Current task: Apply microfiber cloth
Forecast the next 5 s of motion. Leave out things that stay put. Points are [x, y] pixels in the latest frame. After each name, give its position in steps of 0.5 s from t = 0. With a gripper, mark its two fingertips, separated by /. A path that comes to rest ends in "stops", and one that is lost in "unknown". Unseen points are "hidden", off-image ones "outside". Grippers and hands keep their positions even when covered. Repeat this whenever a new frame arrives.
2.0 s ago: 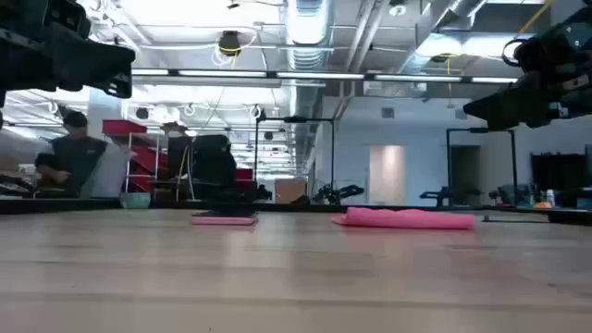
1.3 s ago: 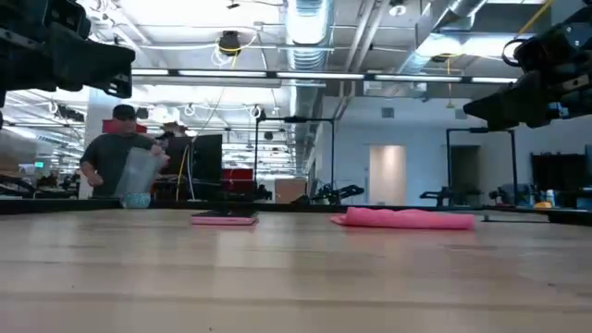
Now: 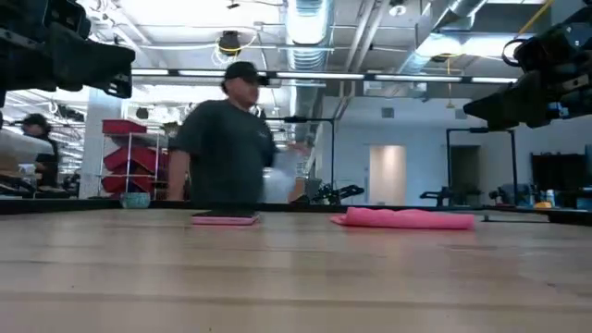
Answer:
pink microfiber cloth: [404, 218] [404, 218] [404, 218] [404, 218] [404, 218] [404, 218] [404, 218] [396, 217] [341, 205] [334, 227] [329, 242]
left gripper: [135, 54]/[132, 58] [135, 53]/[132, 58] [138, 55]/[136, 60] [144, 60]/[141, 64] [148, 64]/[145, 67] [152, 68]/[149, 71] stops
right gripper: [463, 107]/[466, 111] [459, 86]/[462, 89] [433, 92]/[434, 94] [391, 118]/[390, 117] [385, 132]/[382, 129] [397, 162]/[394, 159] [358, 210]/[355, 206] [333, 224]/[332, 218] [296, 176]/[342, 172] [255, 102]/[271, 130] [226, 68]/[225, 105]

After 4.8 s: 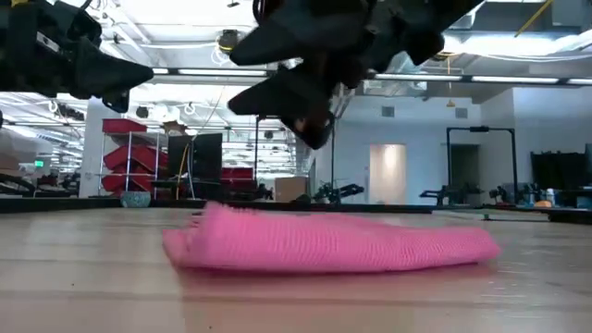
smartphone in pink case: [225, 217] [225, 217] [225, 217] [225, 217] [236, 217] [248, 217] [257, 217] stops
left gripper: [154, 72]/[151, 75] [154, 72]/[151, 75] [155, 73]/[152, 76] [155, 73]/[153, 76] [156, 103]/[153, 104] [164, 130]/[162, 128] [182, 143]/[183, 137] [198, 161]/[205, 153] [212, 182]/[228, 174] [227, 203]/[252, 195] [218, 209]/[245, 197]
right gripper: [230, 57]/[228, 105] [221, 86]/[221, 97] [228, 142]/[229, 147] [226, 199]/[231, 198] [235, 212]/[239, 209] [256, 200]/[257, 197] [286, 169]/[285, 166] [305, 170]/[303, 167] [317, 193]/[316, 190] [329, 216]/[328, 213] [318, 216]/[317, 212]

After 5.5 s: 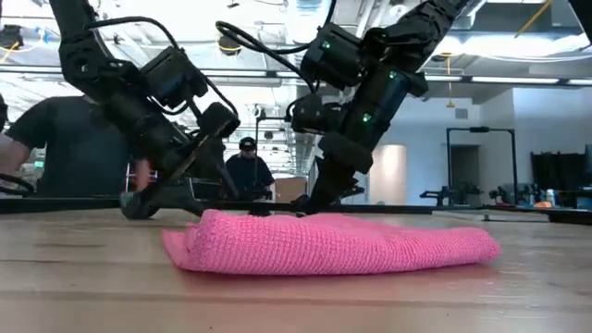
smartphone in pink case: [258, 217] [258, 217] [258, 217] [259, 217] [259, 217] [258, 212] [257, 200] [254, 167] [248, 151] [247, 153] [277, 115]
left gripper: [209, 215]/[239, 199] [227, 214]/[254, 197] [245, 213]/[269, 195] [245, 214]/[271, 197] [245, 215]/[273, 198] [249, 199]/[272, 200] [266, 193]/[273, 199] [266, 160]/[264, 164] [256, 142]/[253, 143] [254, 148]/[251, 147] [280, 115]/[276, 113]
right gripper: [306, 216]/[305, 212] [306, 216]/[305, 212] [306, 216]/[305, 212] [309, 216]/[308, 212] [309, 216]/[308, 212] [299, 217]/[299, 213] [299, 217]/[298, 213] [298, 194]/[296, 191] [293, 177]/[290, 174] [285, 170]/[283, 166] [310, 81]/[309, 78]

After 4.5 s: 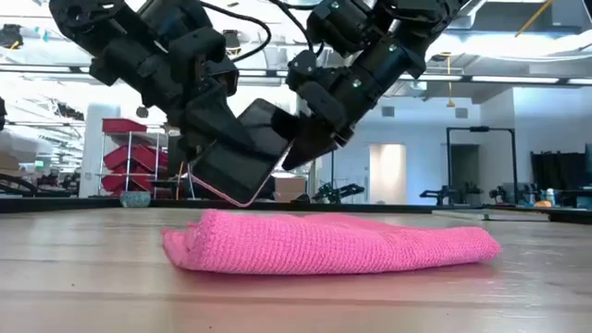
smartphone in pink case: [247, 153] [277, 115] [287, 99] [326, 112] [359, 122] [376, 114] [402, 116] [418, 116] [426, 105] [428, 96] [424, 92]
left gripper: [254, 148]/[251, 147] [280, 115]/[276, 113] [290, 101]/[285, 102] [329, 115]/[324, 115] [361, 125]/[356, 125] [378, 115]/[372, 116] [405, 117]/[400, 117] [422, 119]/[416, 119] [432, 106]/[425, 107] [434, 96]/[427, 98] [429, 92]/[423, 94]
right gripper: [285, 170]/[283, 166] [310, 81]/[309, 78] [397, 25]/[395, 21] outside outside outside outside outside outside outside outside

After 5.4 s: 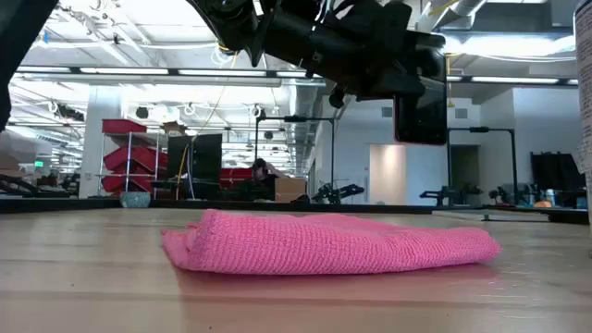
smartphone in pink case: [421, 89] [369, 82] [335, 79] [313, 81] [302, 84] [301, 87] [317, 81] [337, 83] [358, 87] [371, 95] [374, 96]
left gripper: [425, 90]/[419, 91] [372, 82]/[367, 83] [339, 80]/[333, 81] [317, 83]/[313, 85] [309, 87]/[304, 89] [310, 90]/[305, 92] [326, 83]/[321, 86] [344, 83]/[338, 86] [361, 85]/[355, 89] [374, 93]/[368, 97] [377, 93]/[371, 98]

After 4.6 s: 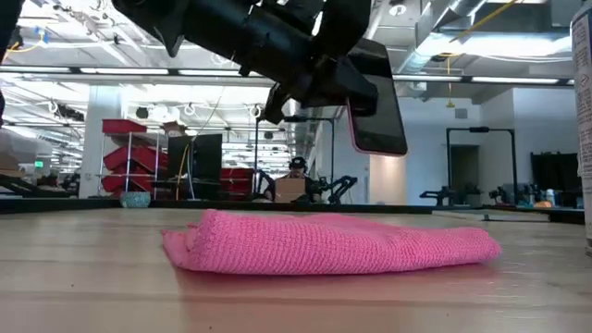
smartphone in pink case: [374, 96] [375, 96] [373, 97] [372, 97] [371, 97] [370, 97] [370, 97] [379, 109] [386, 102] [389, 94] [389, 94]
left gripper: [376, 93]/[370, 98] [377, 93]/[371, 98] [377, 94]/[370, 98] [376, 95]/[369, 99] [375, 96]/[368, 99] [374, 96]/[367, 100] [374, 96]/[368, 99] [384, 106]/[377, 110] [390, 100]/[384, 103] [394, 93]/[388, 96] [394, 93]/[388, 96]

